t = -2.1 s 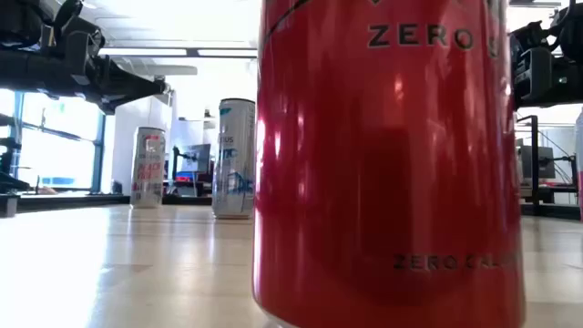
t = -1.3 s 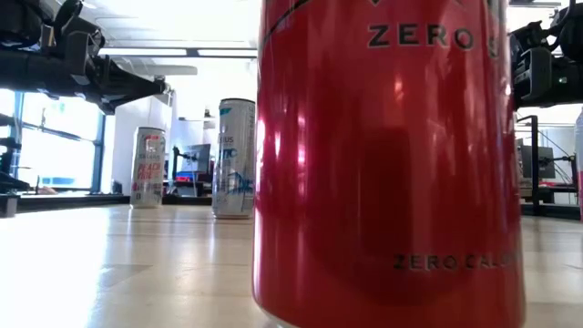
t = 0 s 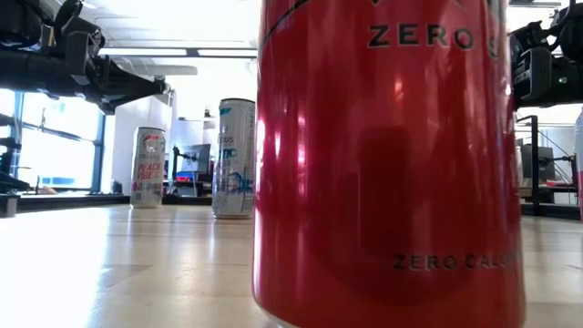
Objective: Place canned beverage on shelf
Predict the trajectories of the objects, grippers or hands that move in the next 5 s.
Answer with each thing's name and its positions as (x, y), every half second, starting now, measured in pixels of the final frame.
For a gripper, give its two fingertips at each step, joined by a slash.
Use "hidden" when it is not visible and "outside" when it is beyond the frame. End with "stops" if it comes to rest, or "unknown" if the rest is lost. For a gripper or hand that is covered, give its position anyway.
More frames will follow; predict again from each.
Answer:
robot's right gripper: (443, 94)/(443, 94) (443, 95)/(443, 95) (444, 72)/(444, 72) (453, 31)/(453, 31) (428, 32)/(428, 33) (394, 42)/(393, 59) (401, 25)/(401, 47) outside/(553, 3) outside outside outside

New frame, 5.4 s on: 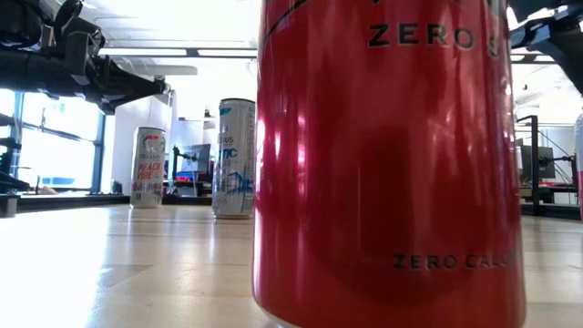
pink and white beverage can: (579, 168) (579, 168) (579, 168) (577, 168) (573, 169) (569, 169) (569, 169) (569, 169) (569, 169) (569, 169) (564, 169)
robot's right gripper: outside outside outside/(581, 110) outside/(572, 125) (536, 129)/(537, 130) (544, 36)/(530, 54) outside outside outside/(554, 96) outside/(571, 125) outside/(552, 132)

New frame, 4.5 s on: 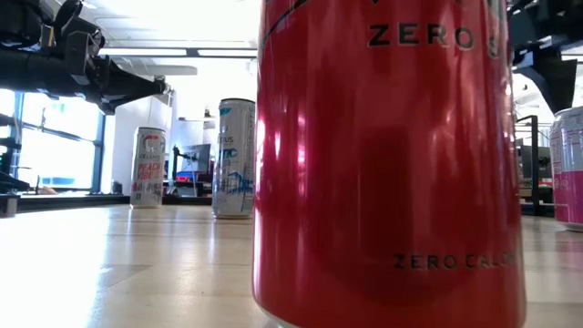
pink and white beverage can: (569, 169) (564, 169) (555, 169) (508, 163) hidden hidden hidden hidden hidden hidden hidden
robot's right gripper: outside/(571, 125) outside/(552, 132) (561, 136)/(535, 138) (507, 125)/(498, 127) (476, 97)/(474, 100) (451, 123)/(454, 121) (453, 144)/(455, 140) (450, 139)/(452, 137) (448, 140)/(455, 137) (446, 132)/(452, 128) (451, 113)/(456, 113)

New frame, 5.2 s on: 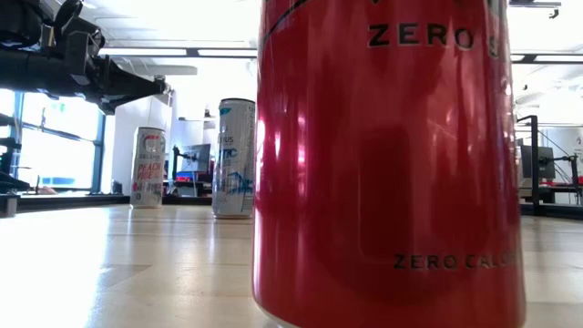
robot's left gripper: (162, 90)/(162, 89) (162, 90)/(162, 89) (162, 90)/(162, 89) (162, 90)/(162, 90) (162, 90)/(162, 90) (162, 90)/(162, 89) (162, 90)/(162, 89) (162, 90)/(162, 89) (162, 90)/(162, 89) (162, 74)/(162, 73) (161, 54)/(161, 54)
robot's right gripper: (459, 125)/(460, 126) (461, 144)/(461, 144) (457, 144)/(457, 144) (455, 144)/(455, 144) (454, 133)/(454, 133) (457, 135)/(457, 135) (456, 123)/(456, 123) (387, 74)/(387, 74) (335, 17)/(335, 17) (334, 4)/(334, 4) outside

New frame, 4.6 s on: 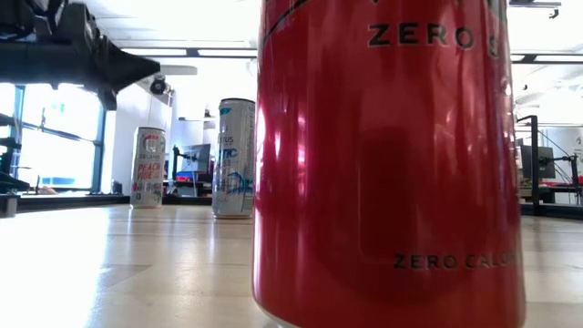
robot's left gripper: (162, 66)/(162, 66) (162, 47)/(162, 47) (187, 47)/(187, 47) (122, 30)/(122, 30) outside outside outside outside outside outside outside
robot's right gripper: (332, 1)/(332, 1) outside (330, 14)/(330, 14) outside outside outside outside outside outside stops

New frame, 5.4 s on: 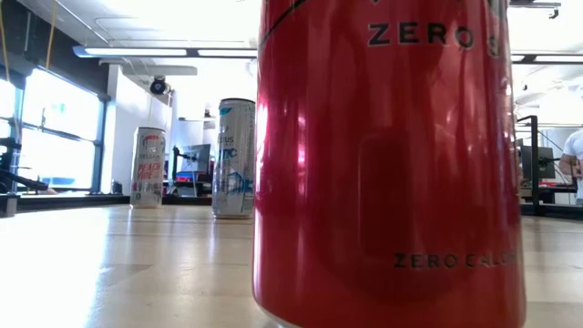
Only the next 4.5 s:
pink and white beverage can: hidden (134, 151) (272, 155) (284, 155) hidden hidden hidden hidden hidden hidden
robot's left gripper: outside (183, 110)/(188, 104) (268, 119)/(268, 113) (288, 111)/(265, 109) (289, 124)/(257, 124) (301, 119)/(266, 124) (287, 101)/(262, 108) (211, 115)/(204, 108) (207, 147)/(207, 146) (244, 171)/(244, 171)
robot's right gripper: outside outside outside outside (425, 16)/(425, 16) (425, 17)/(425, 17) (428, 10)/(417, 23) (416, 21)/(402, 35) (360, 97)/(360, 97) (319, 136)/(320, 136)

